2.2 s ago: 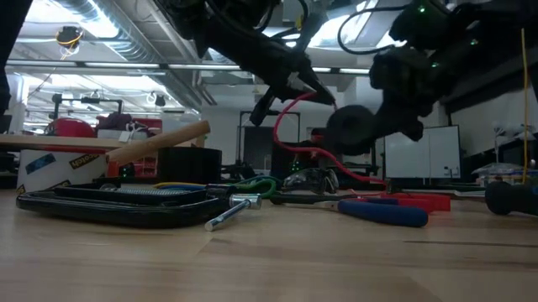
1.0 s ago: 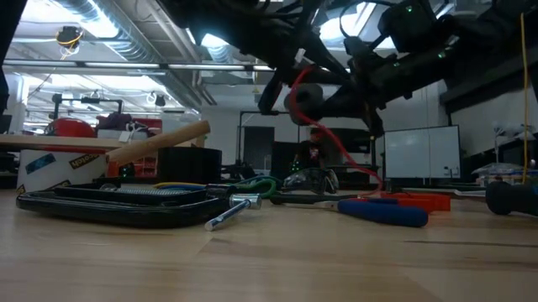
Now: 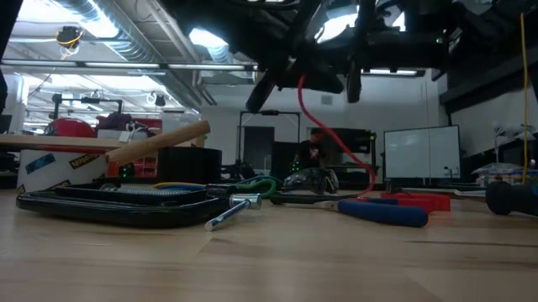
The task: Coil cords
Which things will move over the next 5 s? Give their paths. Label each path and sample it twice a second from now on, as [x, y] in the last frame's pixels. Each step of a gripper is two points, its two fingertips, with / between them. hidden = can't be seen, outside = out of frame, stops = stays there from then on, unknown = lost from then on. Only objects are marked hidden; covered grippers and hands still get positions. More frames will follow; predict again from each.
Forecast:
black wire spool: hidden [340, 29] [366, 69] [387, 110] [383, 124] [365, 130] [342, 134] [319, 138] [294, 119] [293, 125] [298, 134]
red cord: [331, 134] [301, 134] [298, 136] [319, 141] [336, 140] [341, 137] [343, 136] [344, 134] [346, 132] [340, 137] [338, 141]
robot's left gripper: [340, 91]/[340, 91] [323, 113]/[323, 113] [307, 123]/[307, 123] [314, 120]/[314, 120] [314, 116]/[314, 116] [312, 111]/[312, 111] [313, 108]/[313, 108] [318, 104]/[318, 104] [321, 102]/[321, 102] [319, 108]/[319, 108] [321, 109]/[321, 109]
robot's right gripper: [308, 52]/[308, 52] [329, 24]/[329, 24] [381, 82]/[381, 82] [403, 124]/[403, 124] [398, 130]/[398, 130] [378, 135]/[378, 135] [347, 140]/[347, 141] [334, 143]/[334, 143] [304, 125]/[304, 125] [308, 133]/[308, 133] [312, 139]/[312, 139]

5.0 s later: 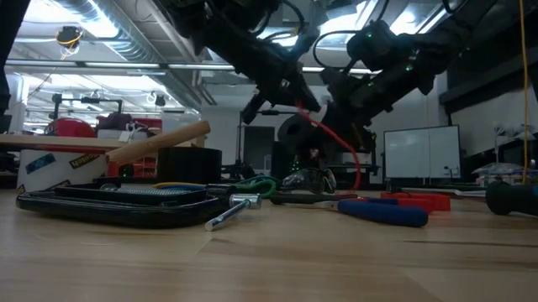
black wire spool: [298, 134] [293, 126] [300, 91] [315, 77] [330, 62] [343, 32] [356, 2] hidden hidden hidden hidden
red cord: [338, 141] [340, 142] [339, 140] [333, 135] [327, 129] [385, 105] [443, 81] [419, 109] [418, 106] [407, 95] [404, 96]
robot's left gripper: [321, 109]/[321, 109] [321, 113]/[321, 113] [320, 113]/[320, 113] [322, 111]/[322, 111] [322, 112]/[324, 109] [333, 98]/[339, 91] [357, 101]/[364, 96] [377, 99]/[386, 89] [389, 77]/[399, 69] [391, 80]/[401, 73] [393, 88]/[399, 84]
robot's right gripper: [312, 139]/[312, 139] [306, 129]/[306, 129] [293, 92]/[293, 92] [307, 74]/[307, 74] [341, 71]/[341, 71] [349, 48]/[349, 48] [361, 22]/[361, 22] [364, 16]/[364, 16] [362, 7]/[362, 7] outside outside

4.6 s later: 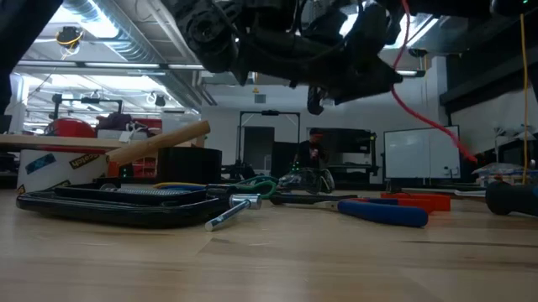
black wire spool: hidden hidden hidden [373, 21] [392, 70] [393, 95] [373, 118] [331, 126] [319, 103] [314, 85] [345, 84]
red cord: [405, 92] [404, 98] [394, 105] [368, 113] [335, 117] [339, 115] [343, 111] [340, 107] [329, 122] [318, 133] [308, 127]
robot's left gripper: [391, 87]/[401, 79] [395, 87]/[397, 86] [391, 104]/[391, 103] [336, 133]/[336, 133] [292, 126]/[292, 126] [300, 111]/[300, 111] [314, 93]/[314, 93] [322, 87]/[322, 87] [334, 84]/[334, 84] [311, 109]/[311, 109] [306, 113]/[306, 113]
robot's right gripper: outside outside outside [374, 36]/[374, 36] [405, 83]/[405, 83] [407, 101]/[407, 101] [385, 120]/[385, 120] [345, 130]/[345, 130] [320, 105]/[320, 105] [322, 85]/[322, 85] [352, 84]/[352, 84]

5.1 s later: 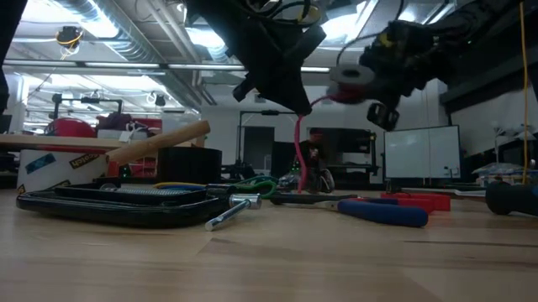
black wire spool: [351, 84] [359, 115] [357, 117] [346, 116] [334, 114] [324, 112] hidden hidden hidden hidden hidden
red cord: [306, 126] [320, 131] [406, 115] [390, 121] [374, 127] [361, 131] [360, 130] [359, 128] [356, 124] [357, 121] [361, 120]
robot's left gripper: [306, 113]/[307, 113] [314, 107]/[315, 106] [311, 113]/[317, 110] [315, 128]/[322, 125] [379, 119]/[388, 112] [371, 131]/[383, 126] [367, 128]/[378, 127] [361, 128]/[373, 127] [362, 128]/[374, 126] [371, 123]/[383, 120] [363, 111]/[374, 109]
robot's right gripper: [362, 94]/[362, 94] [372, 125]/[372, 126] [369, 125]/[369, 125] [360, 119]/[360, 119] [338, 96]/[338, 96] [332, 77]/[332, 77] [336, 70]/[336, 70] [334, 63]/[334, 63] [334, 50]/[334, 50] [334, 51]/[334, 51] [335, 54]/[335, 55]

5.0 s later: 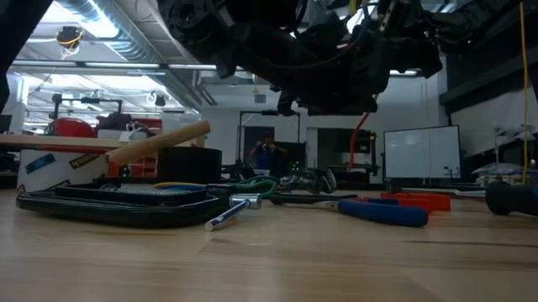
black wire spool: hidden hidden hidden hidden [345, 77] [344, 112] [341, 123] [326, 137] [304, 127] [291, 103] [288, 86]
red cord: [361, 120] [360, 120] [359, 118] [336, 117] [311, 120] [315, 130] [331, 131] [327, 126] [319, 119] [309, 105] [296, 96]
robot's left gripper: [363, 111]/[374, 109] [361, 115]/[373, 114] [364, 120]/[365, 120] [337, 143]/[338, 142] [279, 133]/[279, 133] [287, 129]/[287, 129] [316, 107]/[316, 107] [322, 100]/[322, 100] [328, 94]/[328, 94] [325, 88]/[325, 88] [312, 85]/[312, 85]
robot's right gripper: [335, 54]/[335, 55] [335, 53]/[335, 53] [335, 53]/[335, 53] [341, 51]/[341, 51] [356, 91]/[356, 91] [356, 118]/[356, 118] [358, 126]/[358, 126] [338, 140]/[338, 140] [315, 129]/[315, 129] [308, 118]/[308, 118] [297, 91]/[297, 91]

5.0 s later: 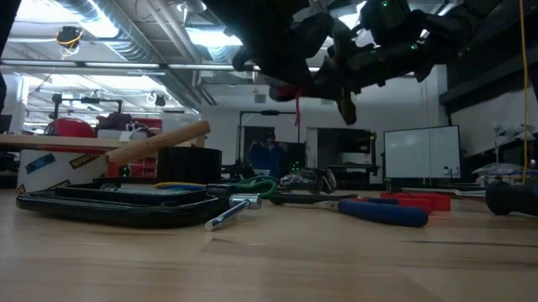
black wire spool: [288, 86] [286, 74] [285, 63] [292, 58] [311, 72] [326, 92] [331, 88] [334, 85] [336, 82] [336, 83] [333, 88]
red cord: [296, 96] [295, 90] [294, 84] [293, 81] [297, 86] [308, 94] [317, 91] [325, 89] [331, 86] [331, 88] [327, 91]
robot's left gripper: [312, 85]/[312, 85] [298, 97]/[302, 97] [293, 98]/[298, 99] [291, 99]/[292, 99] [283, 100]/[283, 100] [297, 89]/[297, 89] [303, 82]/[303, 82] [299, 78]/[300, 78] [312, 65]/[313, 66] [317, 69]/[318, 69] [310, 69]/[316, 69]
robot's right gripper: [297, 91]/[297, 91] [295, 73]/[295, 73] [297, 68]/[297, 69] [299, 64]/[299, 64] [324, 94]/[324, 95] [340, 107]/[340, 107] [345, 106]/[345, 106] [348, 104]/[347, 104] [348, 104]/[348, 104] [348, 104]/[348, 104] [342, 110]/[342, 110]

